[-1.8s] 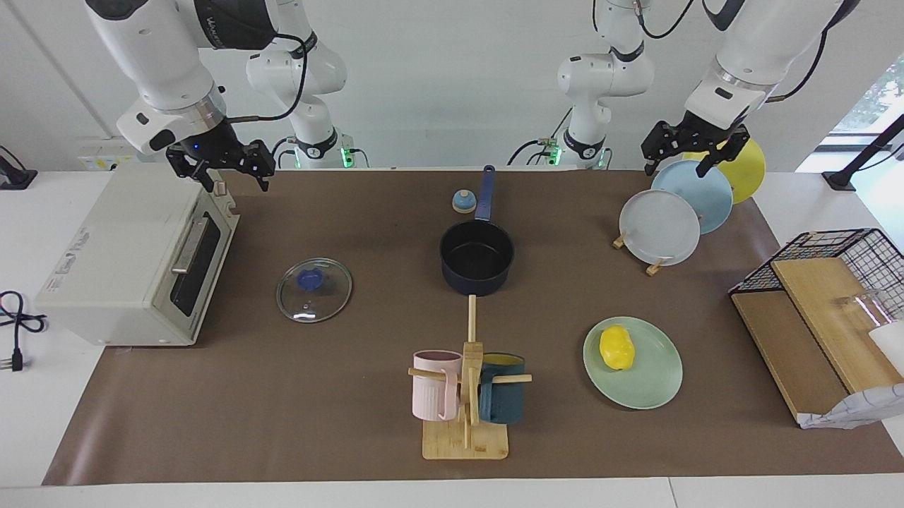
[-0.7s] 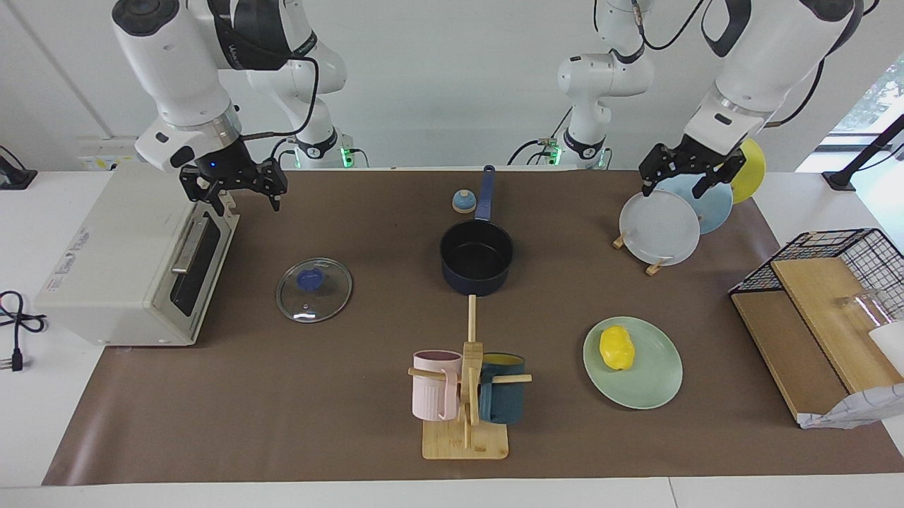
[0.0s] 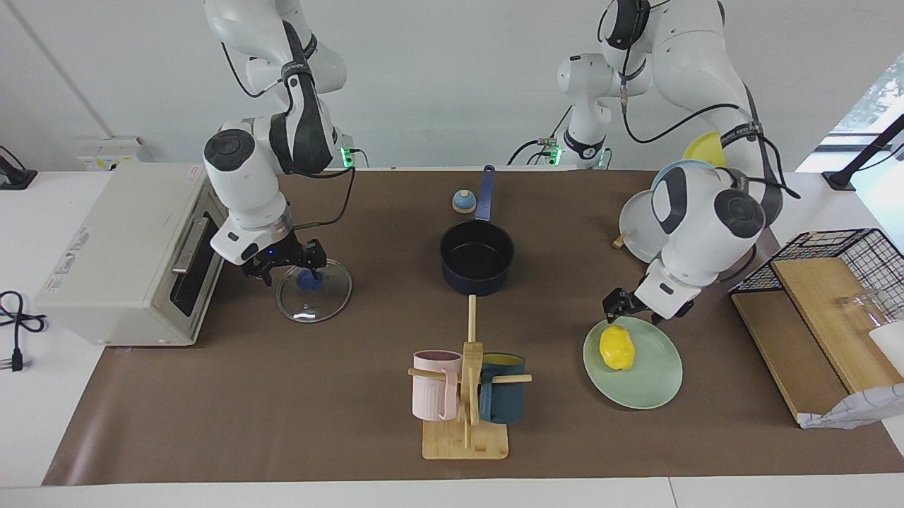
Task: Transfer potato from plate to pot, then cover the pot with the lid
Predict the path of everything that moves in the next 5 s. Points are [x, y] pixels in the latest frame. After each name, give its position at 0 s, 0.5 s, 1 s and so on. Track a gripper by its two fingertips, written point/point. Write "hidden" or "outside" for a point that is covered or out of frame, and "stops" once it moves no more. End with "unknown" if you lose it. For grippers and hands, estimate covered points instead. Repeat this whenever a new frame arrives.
yellow potato: [616, 347] [616, 347] [616, 348] [618, 350] [623, 348] [604, 304] [528, 228] [481, 243] [479, 253] stops
robot's left gripper: [612, 320]/[653, 321] [606, 339]/[647, 341] [603, 347]/[645, 349] [602, 350]/[644, 352] [608, 351]/[636, 353] [611, 299]/[641, 298] [502, 227]/[531, 226] [466, 246]/[492, 246] [465, 254]/[490, 254] [462, 258]/[486, 259] [458, 256]/[483, 257]
robot's right gripper: [271, 283]/[314, 277] [285, 286]/[325, 280] [297, 284]/[333, 278] [299, 284]/[330, 279] [300, 285]/[327, 280] [291, 279]/[320, 274] [289, 276]/[319, 271] [287, 273]/[317, 268] stops

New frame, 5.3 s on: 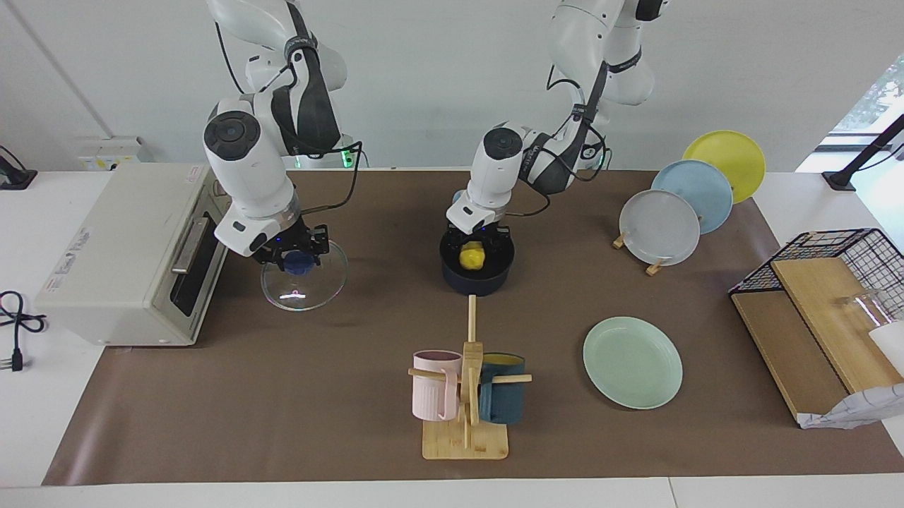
glass lid with blue knob: [304, 275] [311, 272] [370, 251] [436, 236] [476, 238] [480, 244] stops
robot's left gripper: [456, 255]/[484, 256] [457, 252]/[493, 254] [536, 221]/[579, 221] [646, 191]/[693, 192] [658, 175]/[708, 175] [643, 181]/[691, 182] [647, 181]/[695, 182] [650, 182]/[698, 182] stops
robot's right gripper: [285, 267]/[316, 262] [291, 267]/[322, 262] [319, 253]/[350, 251] [425, 228]/[456, 227] [469, 230]/[497, 228] [469, 235]/[496, 234] stops

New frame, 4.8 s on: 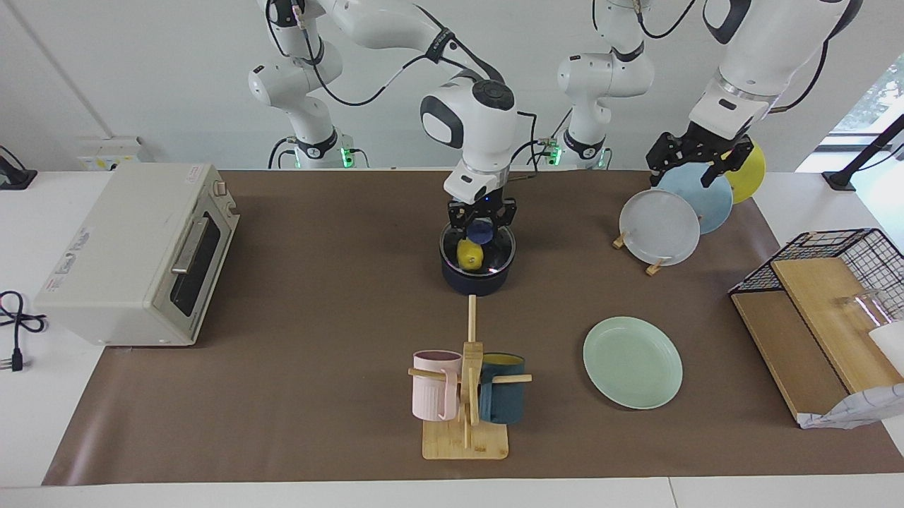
robot's right gripper: [466, 238]/[492, 237] [465, 239]/[492, 237] [464, 240]/[490, 239] [463, 241]/[490, 240] [465, 242]/[492, 242] [465, 242]/[491, 242] [465, 242]/[492, 242] [464, 243]/[492, 242] [444, 251]/[484, 251] [354, 237]/[402, 239] [239, 211]/[291, 209]

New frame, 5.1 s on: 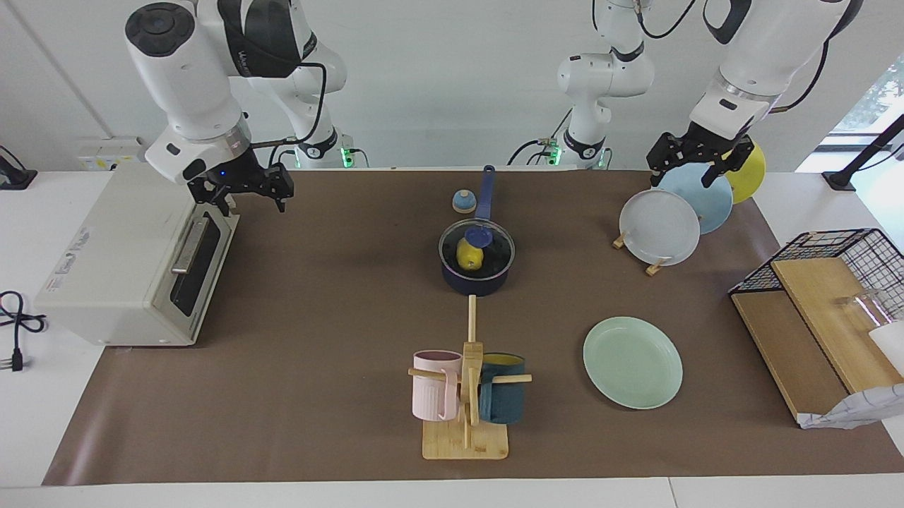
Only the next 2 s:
robot's right gripper: [229, 212]/[280, 209] [212, 208]/[264, 205] [202, 204]/[253, 203] stops

